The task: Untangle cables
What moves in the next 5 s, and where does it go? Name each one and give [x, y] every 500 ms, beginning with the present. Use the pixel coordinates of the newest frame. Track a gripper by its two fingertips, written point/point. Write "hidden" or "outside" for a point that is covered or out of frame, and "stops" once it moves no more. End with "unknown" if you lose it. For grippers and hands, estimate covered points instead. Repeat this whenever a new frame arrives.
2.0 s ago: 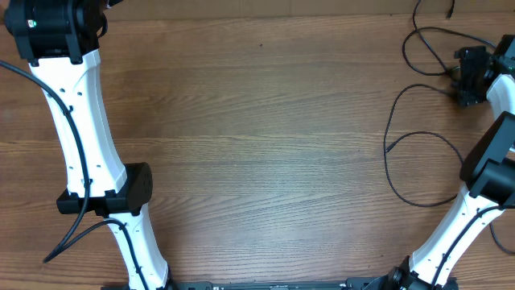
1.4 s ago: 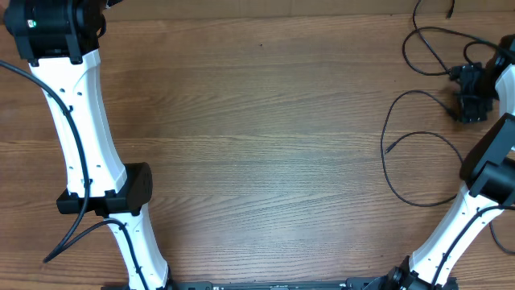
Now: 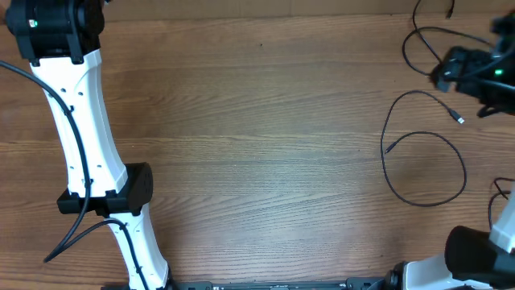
robot's right gripper: [430, 79]/[478, 94] [461, 123]/outside [404, 137]/[452, 149] [407, 116]/[454, 129] [408, 107]/[457, 118] [407, 118]/[455, 129] [408, 102]/[456, 113] [420, 114]/[475, 120] [387, 147]/[430, 149] [373, 168]/[417, 165] [367, 173]/[409, 168]

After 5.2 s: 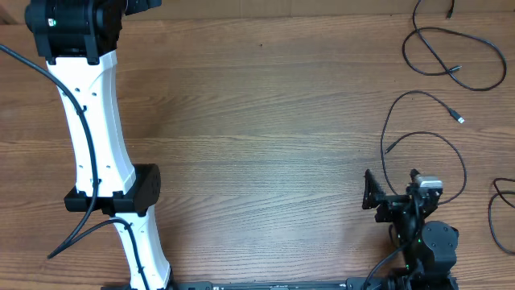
robot's right gripper: [369, 172]/[410, 172] [369, 185]/[406, 192] [371, 180]/[407, 186] [374, 172]/[411, 177] [384, 157]/[423, 159] [383, 154]/[426, 153] [374, 161]/[415, 161] stops

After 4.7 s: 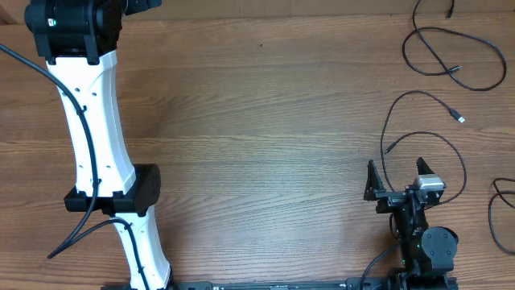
robot's left gripper: outside outside outside outside outside [77, 27]/[148, 51] [110, 121]/[174, 136] [104, 152]/[169, 160] [97, 161]/[153, 161] [106, 160]/[157, 159] [117, 165]/[163, 160]

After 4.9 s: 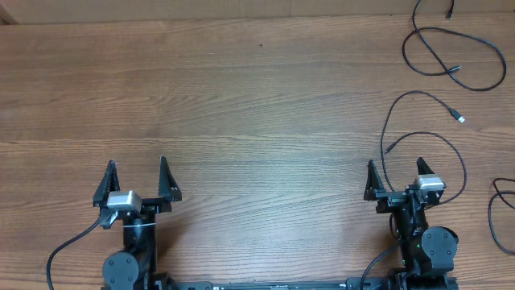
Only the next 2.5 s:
robot's left gripper: [115, 162]/[162, 158] [126, 174]/[169, 169] stops

